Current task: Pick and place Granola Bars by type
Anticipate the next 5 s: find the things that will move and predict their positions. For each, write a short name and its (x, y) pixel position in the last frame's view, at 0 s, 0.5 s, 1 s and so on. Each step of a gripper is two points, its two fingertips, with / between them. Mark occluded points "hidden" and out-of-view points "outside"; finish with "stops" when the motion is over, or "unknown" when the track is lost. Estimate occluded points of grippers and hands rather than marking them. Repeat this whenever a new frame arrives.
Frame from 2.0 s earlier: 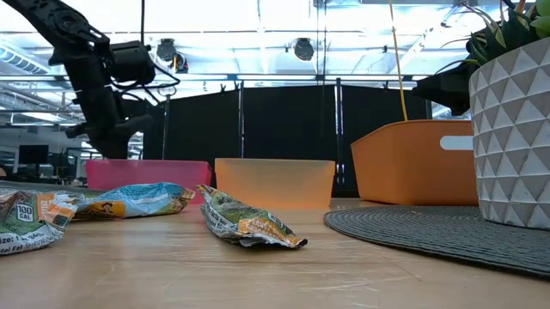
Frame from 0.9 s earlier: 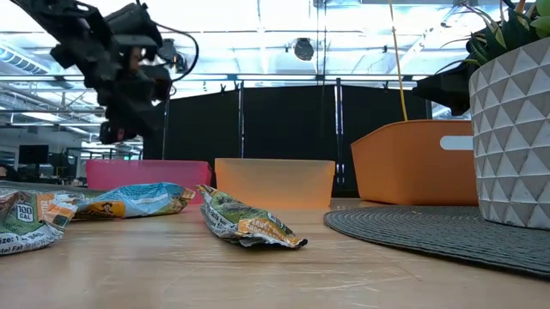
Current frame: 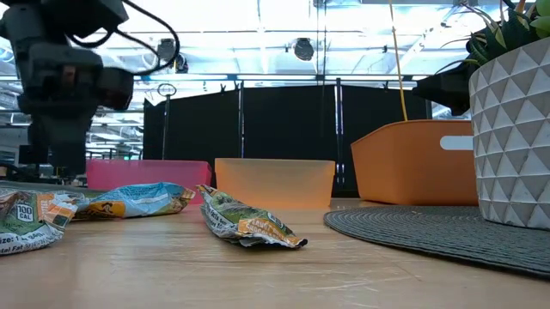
grey-green granola bar: (36, 192) (36, 194) (36, 194) (36, 192) (57, 175) (151, 112) (190, 59) (175, 58) (160, 57) (155, 72) (152, 106)
robot's left gripper: (83, 174)/(83, 174) (57, 207)/(58, 205) (66, 207)/(68, 201) (78, 205)/(81, 202) (91, 200)/(91, 200) (182, 104)/(182, 104) (203, 73)/(203, 73) (183, 74)/(183, 73) (163, 53)/(164, 53) (161, 62)/(161, 62) (161, 102)/(161, 101)

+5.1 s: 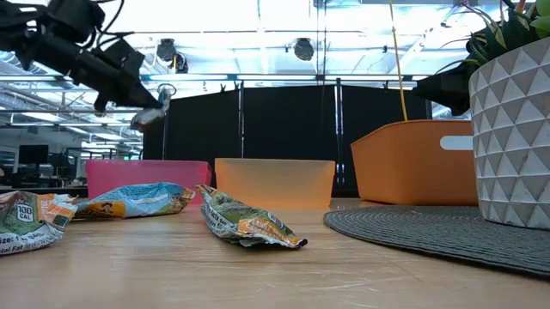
grey-green granola bar: (152, 111) (157, 112) (164, 91) (165, 130) (168, 164) hidden hidden hidden hidden hidden hidden
robot's left gripper: (161, 105)/(161, 105) (166, 109)/(166, 109) (176, 86)/(176, 86) (168, 144)/(168, 144) (180, 168)/(180, 168) (183, 170)/(183, 170) (182, 170)/(183, 170) (199, 131)/(199, 131) (191, 24)/(191, 23) (97, 19)/(94, 16) outside

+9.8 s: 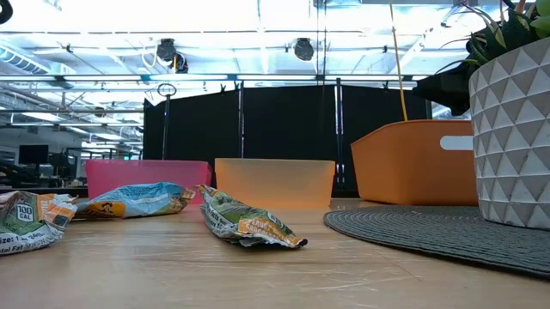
green and white granola bar: hidden hidden hidden (17, 52) (56, 27) (115, 23) (158, 43) (161, 75) (150, 84) (157, 124) (171, 156)
robot's left gripper: outside outside outside (26, 50)/(26, 49) (68, 28)/(68, 27) outside (205, 56)/(205, 54) (167, 48)/(166, 48) (160, 79)/(160, 78) (166, 118)/(166, 118) (185, 157)/(186, 157)

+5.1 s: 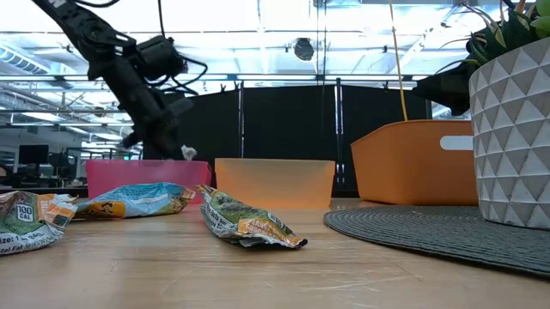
green and white granola bar: (174, 161) (176, 164) (181, 169) (184, 172) (184, 172) (185, 174) hidden hidden hidden hidden hidden
robot's left gripper: (184, 163)/(185, 163) (185, 167)/(186, 166) (190, 164)/(195, 160) (199, 116)/(201, 108) (200, 138)/(200, 137) (201, 160)/(202, 160) (189, 186)/(189, 186) (204, 115)/(204, 115) (169, 28)/(169, 28) (144, 150)/(145, 150) (156, 155)/(160, 150)

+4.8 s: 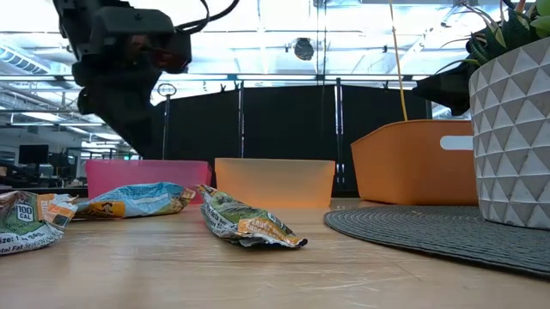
blue and orange granola bar: (133, 201) (133, 201) (133, 202) (137, 200) (172, 145) (205, 98) (207, 112) (219, 71) (238, 41) (266, 54) (281, 113)
robot's left gripper: (151, 154)/(153, 153) (149, 174)/(156, 169) (139, 200)/(147, 199) (141, 200)/(142, 200) (189, 141)/(189, 141) (189, 111)/(189, 111) (209, 108)/(209, 108) (217, 71)/(217, 70) (237, 24)/(237, 24) (270, 47)/(270, 47) (285, 110)/(285, 110)

